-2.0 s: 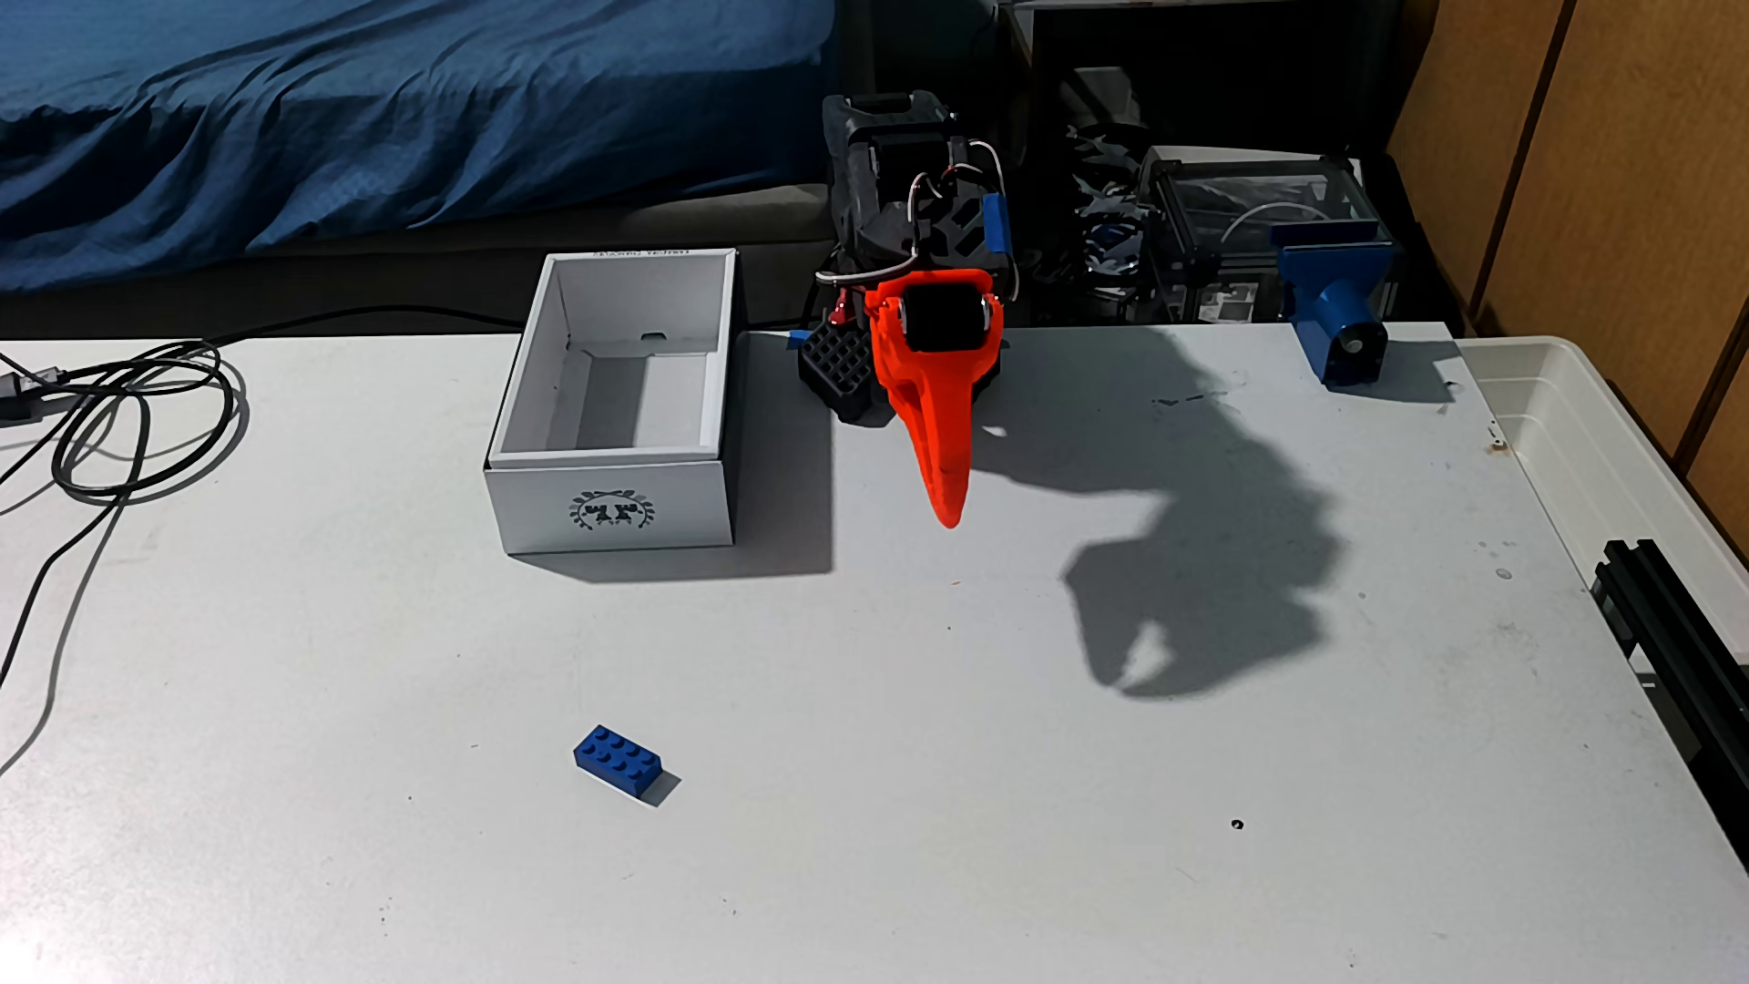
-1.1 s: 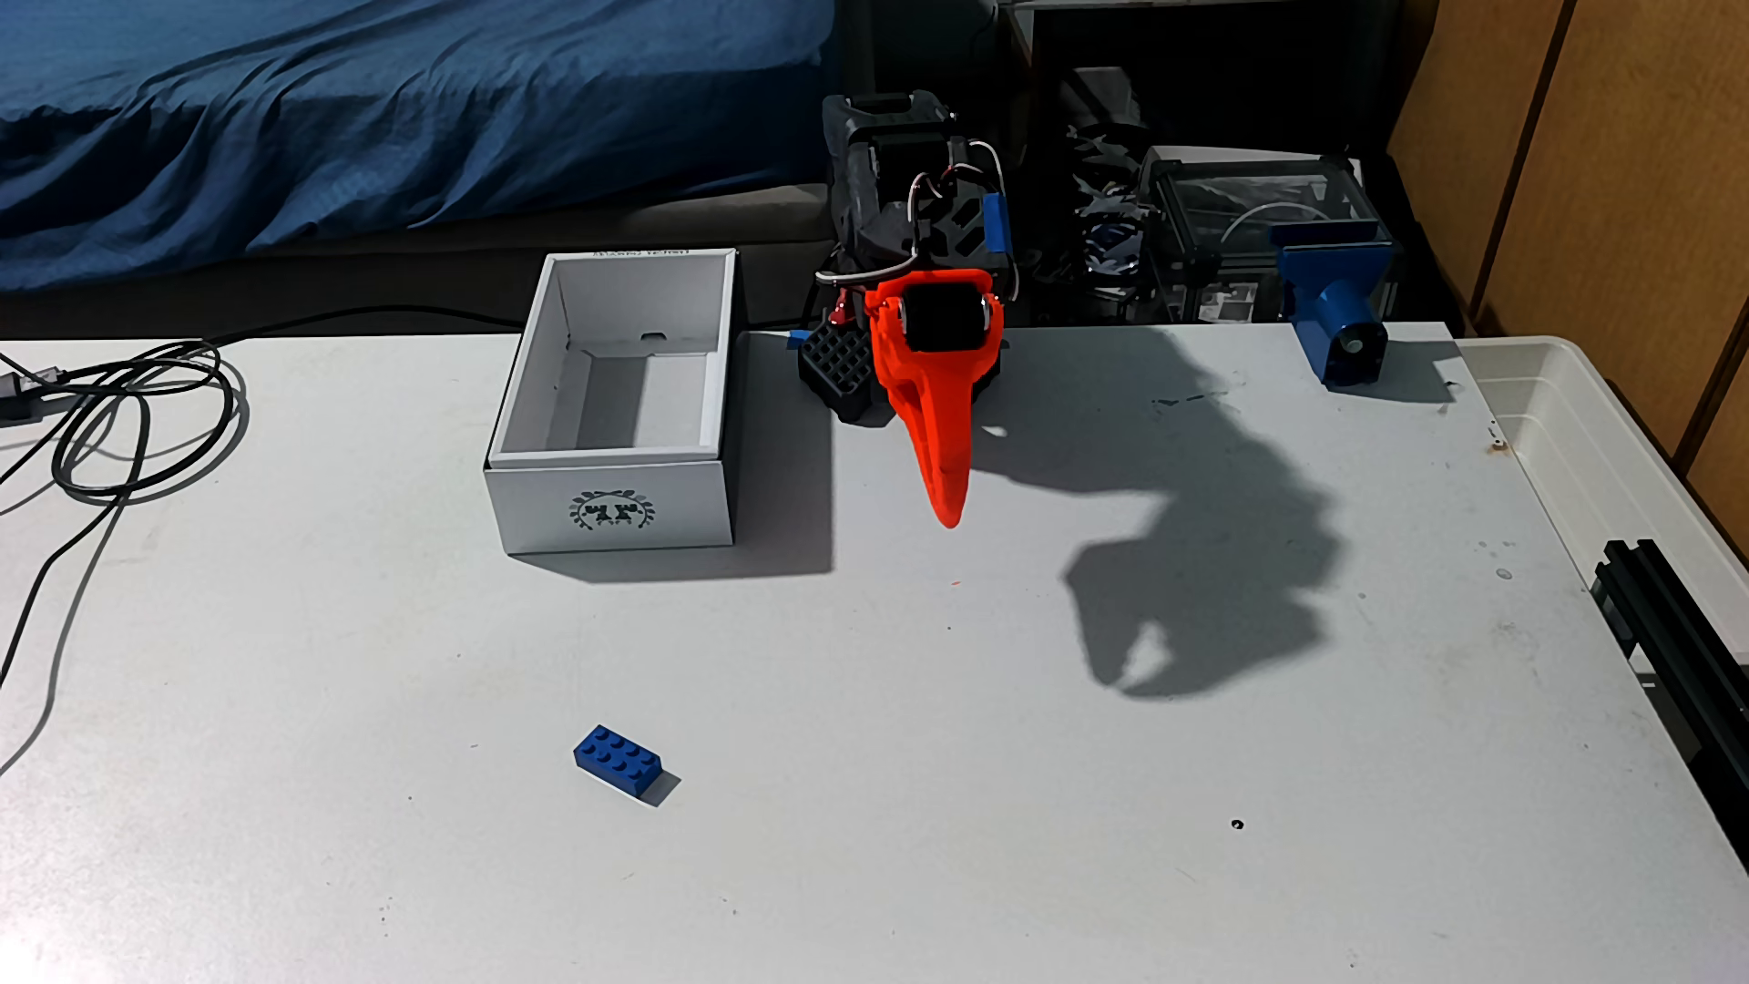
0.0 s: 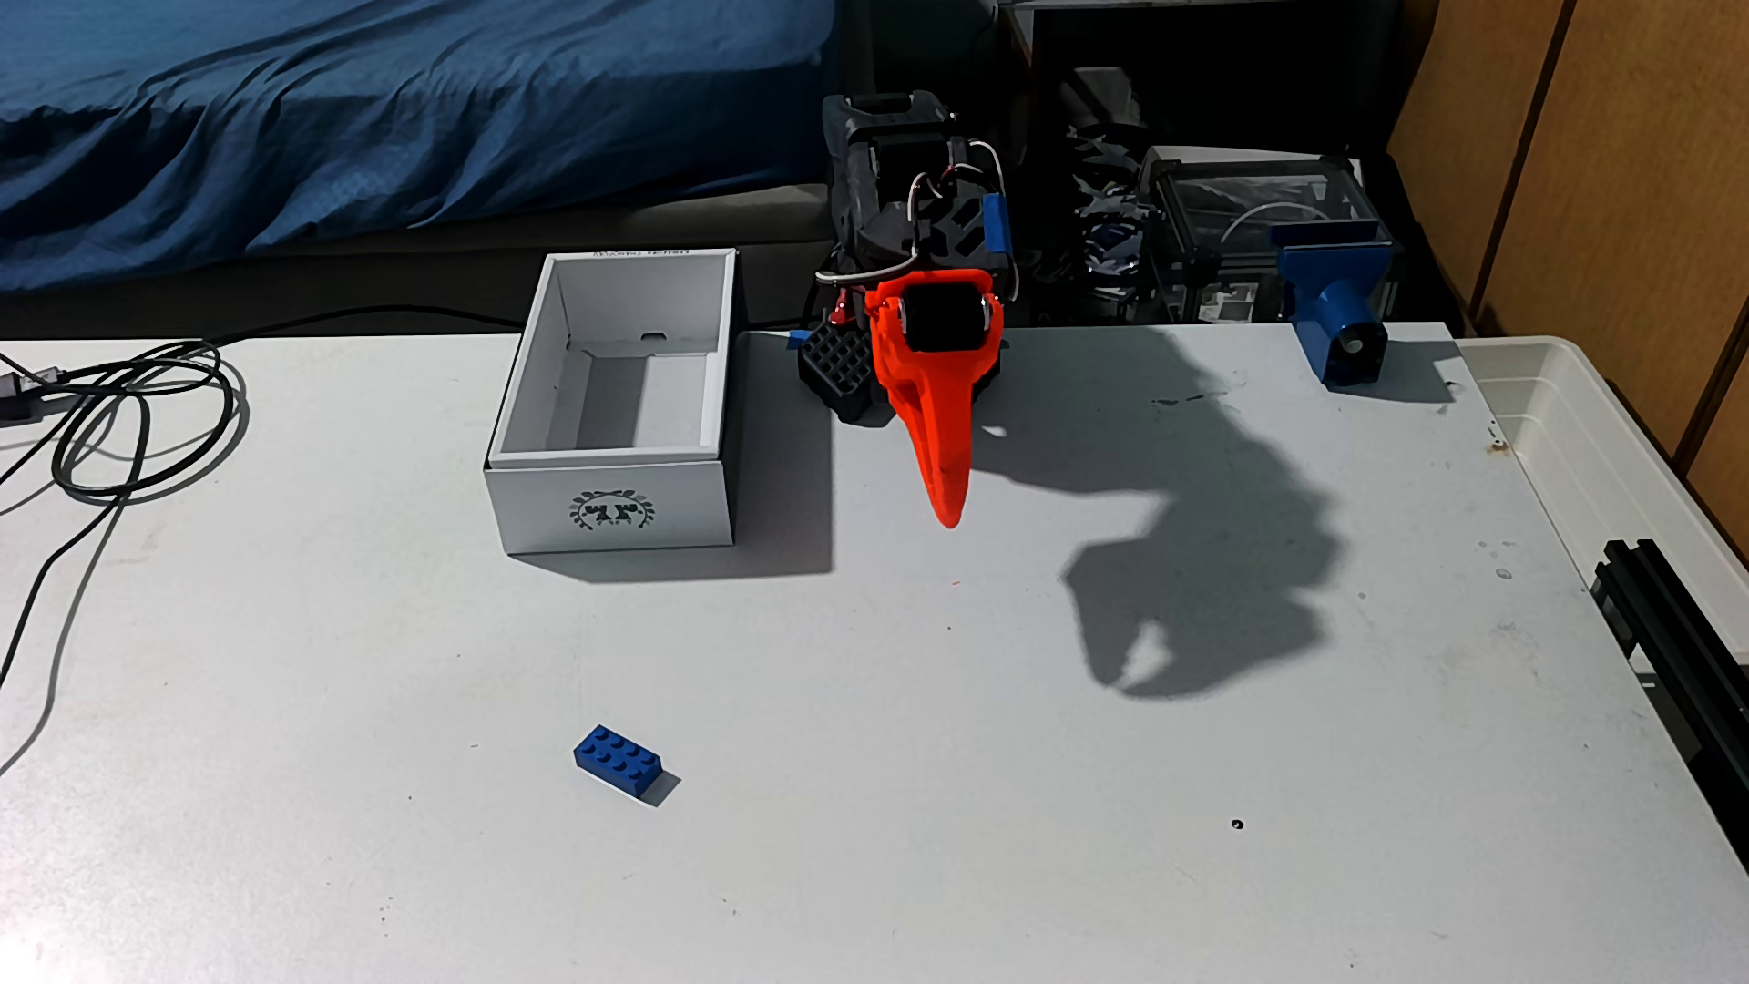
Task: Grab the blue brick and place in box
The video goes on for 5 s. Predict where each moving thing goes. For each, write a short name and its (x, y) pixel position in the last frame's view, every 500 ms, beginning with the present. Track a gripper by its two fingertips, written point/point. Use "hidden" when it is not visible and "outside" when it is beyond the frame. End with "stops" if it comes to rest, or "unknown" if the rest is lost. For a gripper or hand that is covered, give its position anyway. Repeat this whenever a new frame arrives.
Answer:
gripper: (956, 527)/(956, 526) (956, 527)/(956, 526) (956, 527)/(956, 526) (956, 527)/(956, 526) (956, 527)/(956, 526) (956, 527)/(956, 526) (964, 526)/(965, 526) (965, 526)/(965, 525) (919, 450)/(919, 448) (822, 326)/(822, 324) (695, 420)/(694, 419)

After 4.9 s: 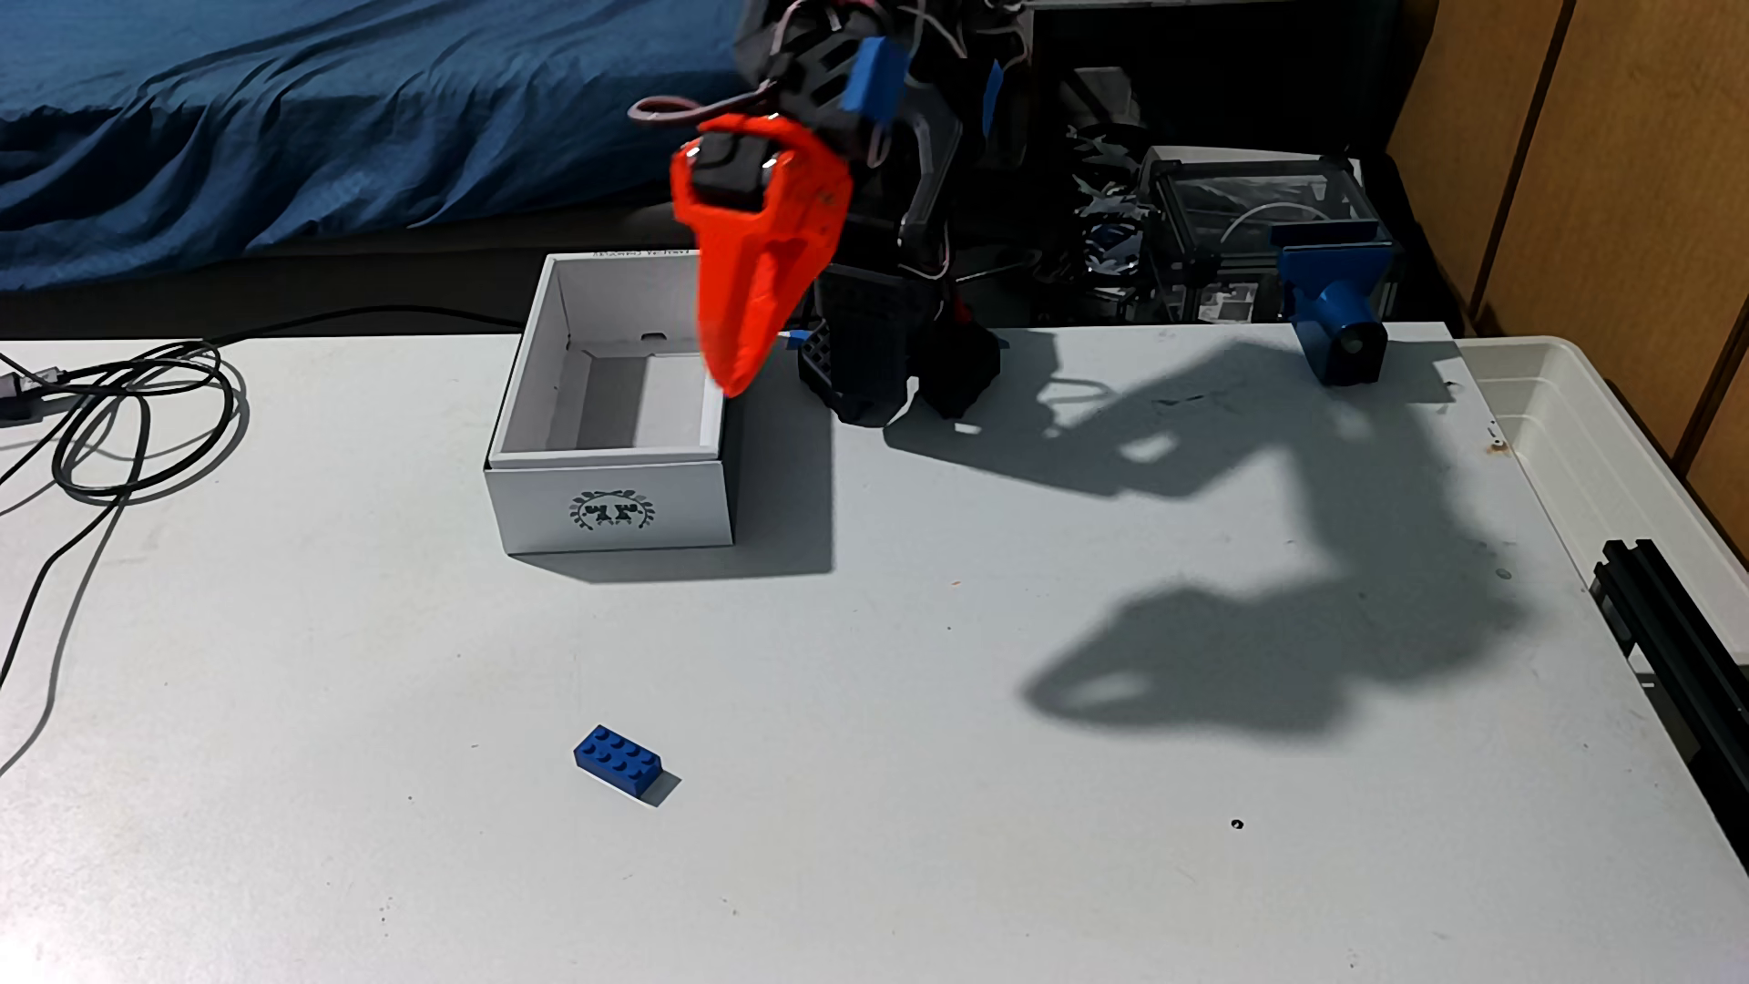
blue toy brick: (618, 760) (618, 760) (618, 760) (618, 760) (618, 760) (618, 760) (618, 760) (618, 760) (622, 755) (643, 729) (510, 587)
gripper: (722, 400)/(721, 399) (610, 523)/(609, 523) (558, 628)/(556, 628) (666, 714)/(664, 715) (649, 699)/(647, 700) (622, 692)/(598, 708) (635, 708)/(571, 760) (632, 744)/(565, 802) (642, 760)/(601, 797) (651, 746)/(638, 758) (510, 586)/(493, 594)

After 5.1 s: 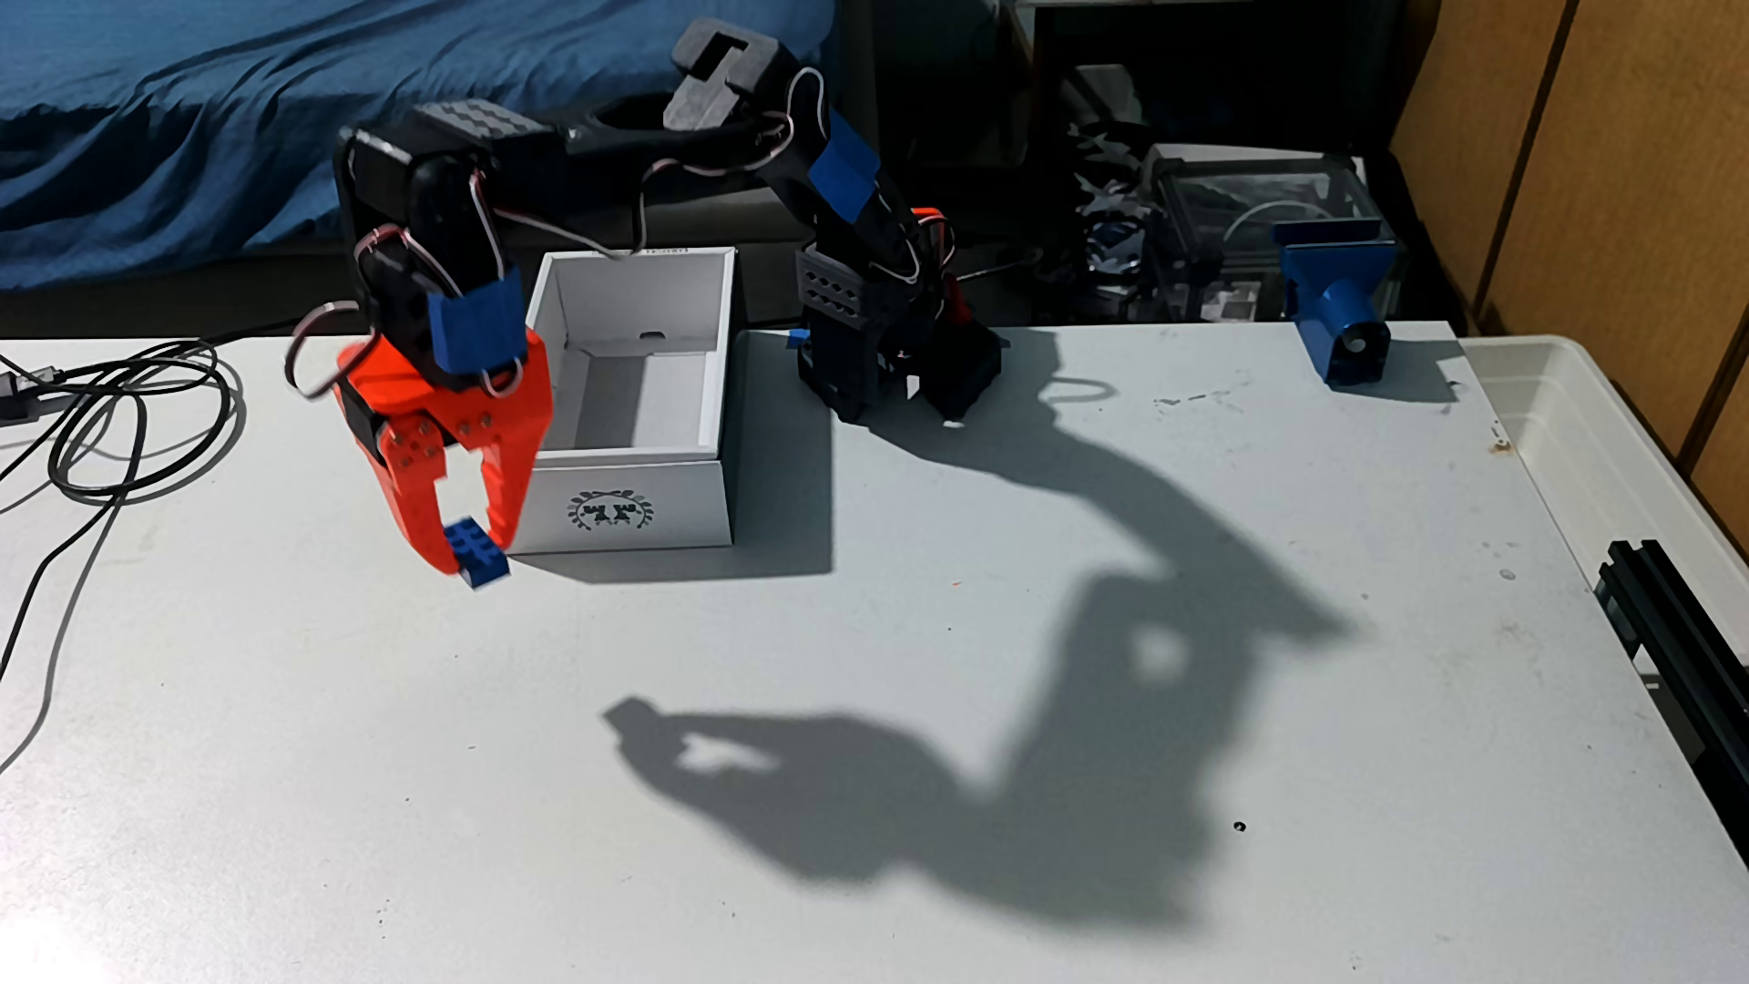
blue toy brick: (476, 552) (536, 454) (601, 358) (612, 363) (649, 420) (664, 443) stops
gripper: (493, 560)/(476, 567) (552, 461)/(537, 469) (608, 365)/(596, 373) (613, 368)/(603, 376) (631, 334)/(612, 350) (639, 295)/(619, 308) (640, 292)/(586, 316) (636, 331)/(585, 312) (809, 318)/(808, 317) (899, 329)/(898, 329) (899, 464)/(899, 464)

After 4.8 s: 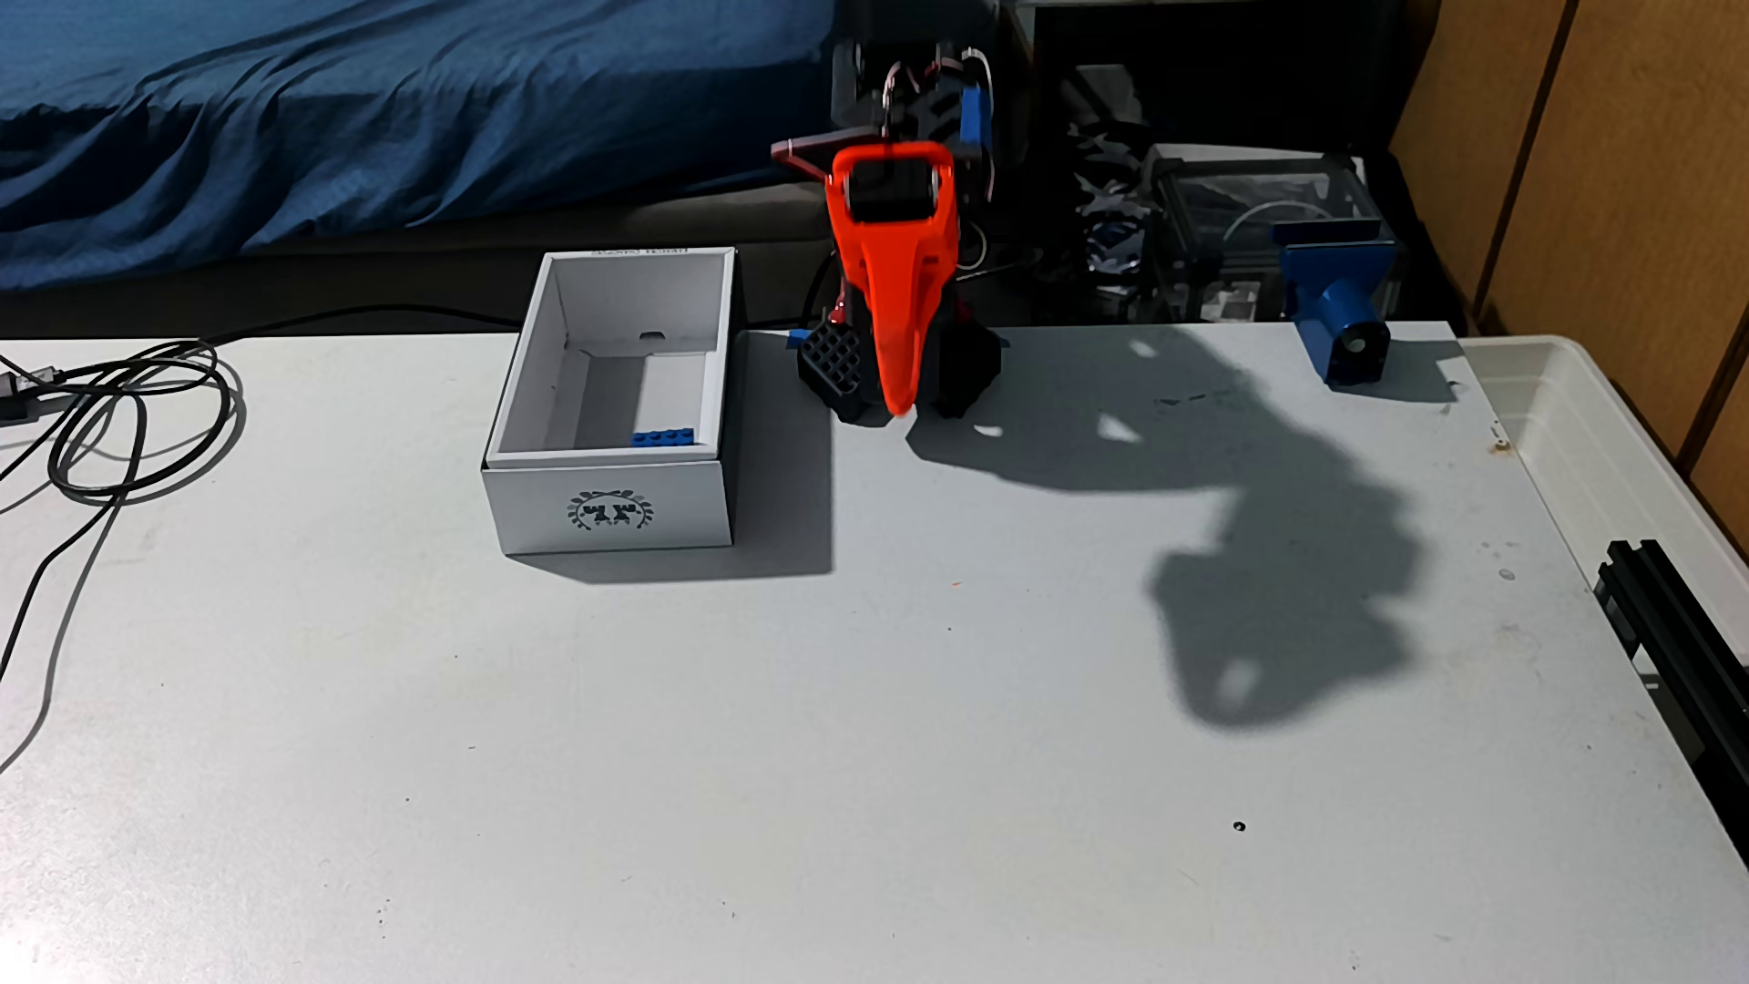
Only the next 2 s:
gripper: (899, 409)/(899, 408) (899, 485)/(899, 485) (918, 529)/(918, 529) stops

